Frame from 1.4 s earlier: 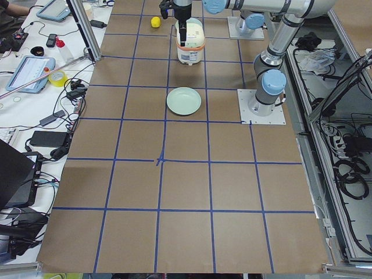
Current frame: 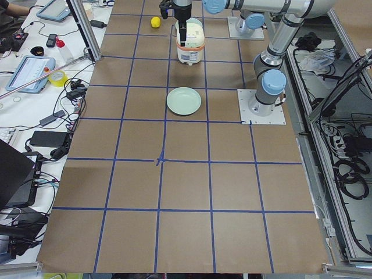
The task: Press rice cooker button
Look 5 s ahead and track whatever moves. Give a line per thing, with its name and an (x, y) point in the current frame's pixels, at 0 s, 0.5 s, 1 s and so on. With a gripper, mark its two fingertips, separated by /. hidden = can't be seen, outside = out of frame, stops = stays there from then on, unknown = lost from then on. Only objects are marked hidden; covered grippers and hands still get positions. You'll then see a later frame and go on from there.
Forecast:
right gripper: outside outside outside (188, 15)/(188, 14) (190, 19)/(190, 18) (191, 23)/(191, 22) stops

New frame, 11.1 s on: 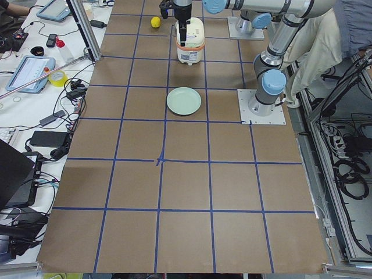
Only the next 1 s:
right gripper: (188, 24)/(188, 24) (186, 20)/(186, 20) (184, 16)/(184, 15)

